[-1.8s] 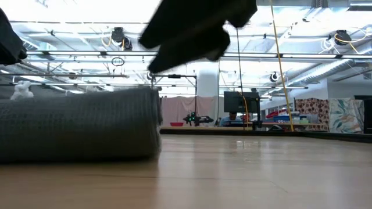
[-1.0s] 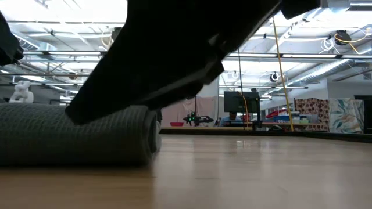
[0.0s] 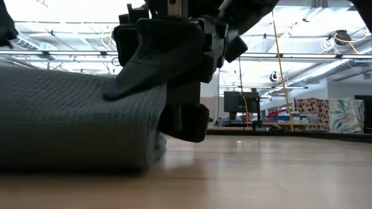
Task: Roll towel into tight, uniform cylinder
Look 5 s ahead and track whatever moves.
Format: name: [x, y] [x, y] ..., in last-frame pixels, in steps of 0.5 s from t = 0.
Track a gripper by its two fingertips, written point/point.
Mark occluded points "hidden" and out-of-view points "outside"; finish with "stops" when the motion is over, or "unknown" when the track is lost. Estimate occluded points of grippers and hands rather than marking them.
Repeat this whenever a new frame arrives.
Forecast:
grey waffle-weave towel: [78, 122] [82, 128] [85, 134] [85, 134] [86, 135] [91, 134] [94, 134] [95, 137] [93, 138] [97, 135] [100, 130]
robot's right gripper: [113, 103]/[114, 107] [142, 140]/[143, 141] [143, 141]/[143, 141] [141, 140]/[141, 140] [141, 141]/[141, 141] [147, 79]/[153, 100] [117, 72]/[133, 88] [130, 128]/[145, 129] [144, 156]/[152, 157] [157, 149]/[157, 150] [155, 129]/[155, 129]

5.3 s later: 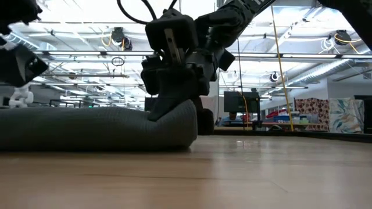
robot's left gripper: [17, 78]/outside [45, 117]/outside [45, 114]/[4, 109] [35, 118]/outside [32, 137]/[11, 138] [4, 121]/outside [11, 134]/[10, 131] [11, 134]/[10, 130] [9, 127]/[5, 105] [37, 52]/[14, 18] [41, 106]/[17, 94]
robot's right gripper: [154, 123]/[154, 123] [153, 112]/[153, 112] [155, 108]/[155, 108] [155, 106]/[155, 106] [156, 104]/[156, 105] [166, 55]/[168, 78] [162, 63]/[170, 86] [160, 120]/[170, 131] [173, 133]/[174, 134] [176, 140]/[176, 140] [173, 127]/[173, 127]

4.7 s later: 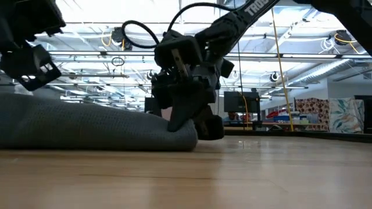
grey waffle-weave towel: [92, 124] [96, 129] [98, 128] [99, 127] [94, 124] [92, 128] [95, 124] [97, 123] [97, 130] stops
robot's left gripper: [34, 70]/[6, 41] [46, 117]/[21, 110] [45, 141]/[23, 142] [25, 134]/[20, 133] [33, 106]/[31, 104] [23, 116]/[20, 115] [2, 95]/outside [0, 116]/outside [24, 138]/[23, 136] [35, 141]/[34, 139] [34, 142]/[34, 140]
robot's right gripper: [173, 134]/[173, 134] [170, 125]/[171, 126] [170, 125]/[170, 125] [171, 51]/[172, 69] [158, 93]/[161, 98] [158, 139]/[162, 135] [164, 110]/[164, 112] [166, 105]/[166, 106] [166, 119]/[167, 126] [155, 85]/[156, 96] [157, 105]/[163, 108]

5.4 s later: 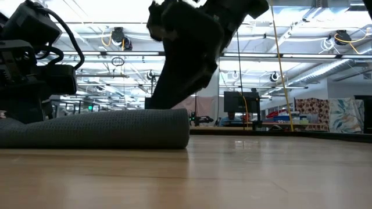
grey waffle-weave towel: [98, 131] [96, 133] [95, 131] [93, 129] [94, 126] [95, 123] [96, 125] [98, 125] [97, 125] [94, 128] [92, 130]
robot's left gripper: [34, 142]/[33, 141] [34, 142]/[33, 141] [34, 143]/[32, 138] [18, 106]/[13, 93] [49, 67]/[29, 41] [66, 102]/[31, 81] [55, 125]/[40, 119] [34, 125]/[32, 123] [39, 123]/[38, 120] [31, 136]/[31, 134] [33, 138]/[32, 133]
robot's right gripper: [153, 106]/[161, 111] [159, 128]/[165, 128] [160, 148]/[164, 147] [163, 148]/[164, 149] [164, 126]/[164, 127] [168, 125]/[168, 126] [167, 124]/[167, 125] [175, 79]/[177, 98] [165, 70]/[165, 81] [156, 105]/[162, 107] [157, 139]/[160, 139]

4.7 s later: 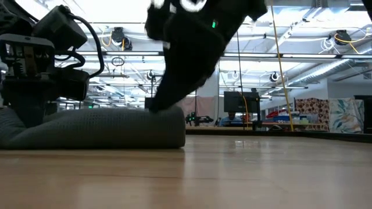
grey waffle-weave towel: [93, 129] [91, 131] [93, 126] [101, 124] [106, 123] [105, 124] [104, 125] [100, 126] [100, 128] [106, 130] [114, 130]
robot's left gripper: [32, 136]/[32, 134] [34, 140]/[35, 130] [63, 68]/[57, 45] [68, 85]/[49, 60] [66, 118]/[49, 111] [63, 117]/[57, 115] [63, 114]/[54, 110] [57, 108]/[48, 101] [63, 80]/[54, 69] [54, 126]/[47, 122] [69, 92]/[64, 83]
robot's right gripper: [153, 112]/[159, 113] [158, 140]/[160, 141] [163, 131]/[163, 132] [165, 109]/[165, 109] [168, 110]/[168, 111] [164, 105]/[170, 119] [128, 45]/[129, 61] [75, 73]/[75, 74] [88, 95]/[88, 95] [119, 116]/[119, 116] [132, 110]/[132, 110]

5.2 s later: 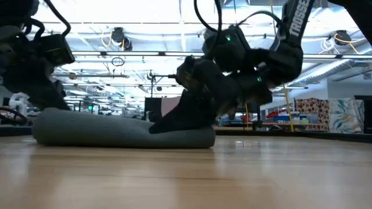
robot's left gripper: [68, 112]/[63, 106] [110, 55]/[107, 45] [106, 18]/[98, 9] [98, 34]/[98, 34] [109, 37]/[109, 37] [106, 36]/[106, 36] [99, 27]/[99, 27] [91, 31]/[91, 31] [85, 41]/[85, 41] [83, 41]/[83, 41] [91, 46]/[91, 46]
robot's right gripper: [151, 134]/[151, 134] [164, 61]/[164, 61] [222, 21]/[222, 21] [288, 28]/[288, 28] [283, 44]/[283, 44] [282, 43]/[282, 43] [291, 46]/[291, 46] [303, 40]/[303, 40] [300, 47]/[300, 47] [296, 52]/[296, 52] [295, 53]/[295, 53]

